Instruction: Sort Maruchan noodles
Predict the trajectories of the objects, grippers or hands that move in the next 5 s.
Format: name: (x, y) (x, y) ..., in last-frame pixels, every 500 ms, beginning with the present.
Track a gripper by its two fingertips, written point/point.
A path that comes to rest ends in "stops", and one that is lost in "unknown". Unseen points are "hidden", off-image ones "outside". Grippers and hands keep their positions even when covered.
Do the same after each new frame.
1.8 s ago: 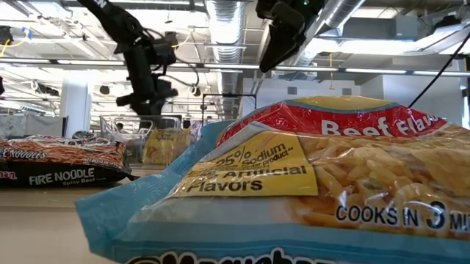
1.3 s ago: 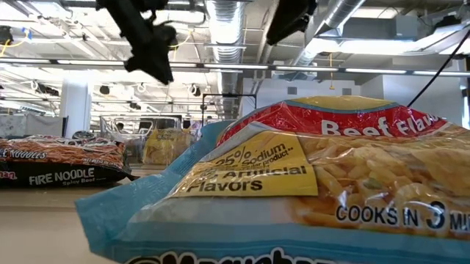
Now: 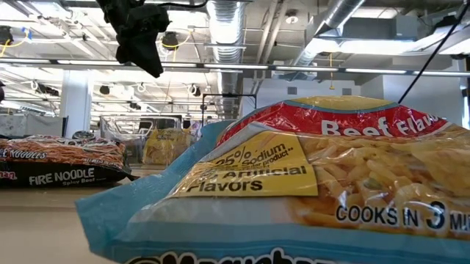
black and orange Fire Noodle packet: hidden hidden hidden hidden hidden hidden hidden (388, 37) (334, 71) (314, 101) hidden
robot's right gripper: outside outside outside outside outside outside outside (391, 24)/(391, 24) (336, 61)/(336, 61) (323, 99)/(323, 99) (326, 126)/(326, 126)

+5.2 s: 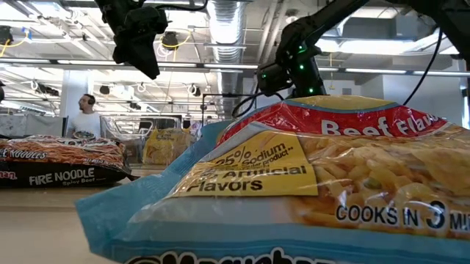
robot's left gripper: (155, 77)/(157, 74) (153, 78)/(155, 75) (152, 78)/(155, 75) (152, 78)/(154, 75) (148, 80)/(150, 78) (146, 81)/(148, 78) (145, 83)/(147, 80) (154, 84)/(157, 80) (191, 78)/(194, 69) (233, 101)/(236, 93) (261, 125)/(266, 120)
robot's right gripper: (329, 132)/(329, 132) (328, 140)/(327, 138) (331, 140)/(329, 136) (331, 137)/(328, 132) (321, 115)/(319, 111) (304, 83)/(303, 80) (311, 38)/(312, 37) (321, 2)/(323, 4) (316, 7)/(317, 8) (314, 12)/(314, 13) (314, 11)/(315, 13)

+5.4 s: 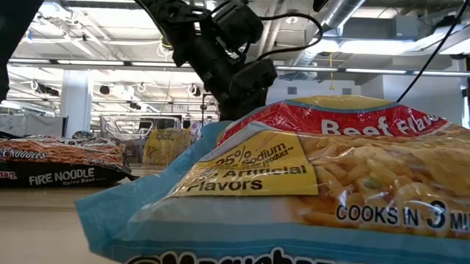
yellow Maruchan noodle packet: hidden hidden hidden hidden (203, 146) (189, 103) (168, 72) (161, 80) (165, 107) (167, 130) (165, 137)
robot's left gripper: (269, 144)/(274, 140) (256, 156)/(262, 152) (232, 181)/(237, 181) (230, 181)/(230, 181) (213, 137)/(213, 137) (194, 91)/(194, 91) (169, 51)/(169, 51) (163, 64)/(163, 64) (170, 90)/(170, 90) (168, 114)/(168, 114) (162, 123)/(162, 123)

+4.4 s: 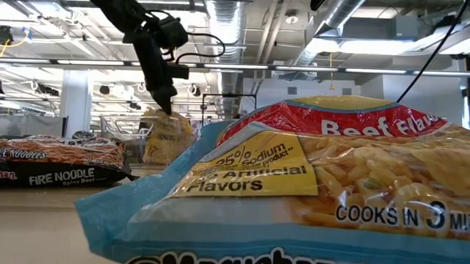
yellow Maruchan noodle packet: (167, 128) (166, 136) (164, 142) (163, 146) stops
robot's left gripper: (169, 112)/(169, 112) (162, 121)/(162, 121) (162, 126)/(163, 127) (161, 125)/(163, 127) (161, 113)/(164, 113) (165, 90)/(167, 88) (163, 64)/(164, 58) (156, 56)/(155, 49) (157, 58)/(158, 51) (157, 58)/(158, 51) (161, 56)/(162, 50)
robot's right gripper: (312, 9)/(313, 12) (311, 9)/(312, 12) (311, 9)/(312, 12) (311, 9)/(312, 12) (315, 9)/(316, 12) (333, 18)/(331, 27) outside/(295, 9) (293, 53)/(275, 73) (300, 85)/(276, 106) (289, 119)/(266, 135) (307, 156)/(286, 167)

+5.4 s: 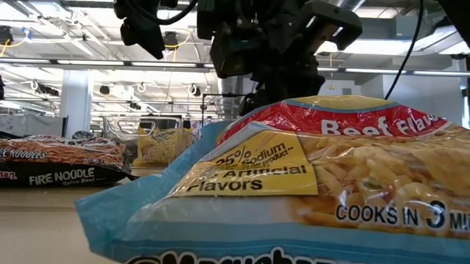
black and orange Fire Noodle packet: hidden (295, 84) (303, 77) (311, 70) hidden hidden hidden hidden hidden hidden hidden
robot's right gripper: (293, 150)/(292, 151) (301, 97)/(301, 97) (309, 61)/(309, 61) (326, 74)/(326, 74) (338, 108)/(338, 108) (332, 124)/(332, 124) (335, 131)/(334, 130) (334, 132)/(330, 129) (335, 131)/(327, 126) (333, 128)/(326, 123) (336, 127)/(329, 121)

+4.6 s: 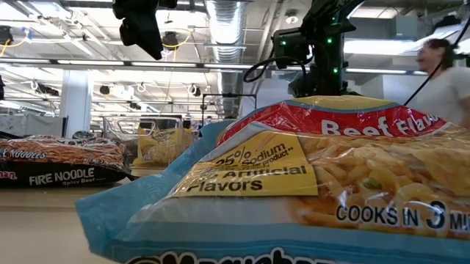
robot's left gripper: (159, 57)/(160, 50) (159, 57)/(160, 50) (159, 57)/(160, 50) (162, 59)/(162, 55) (147, 64)/(147, 60) (146, 64)/(147, 59) (122, 60)/(121, 54) stops
robot's right gripper: (335, 128)/(328, 122) (339, 125)/(331, 120) (335, 111)/(330, 106) (341, 107)/(335, 101) (363, 104)/(355, 99) (381, 101)/(371, 99) (413, 124)/(400, 119) outside outside outside outside

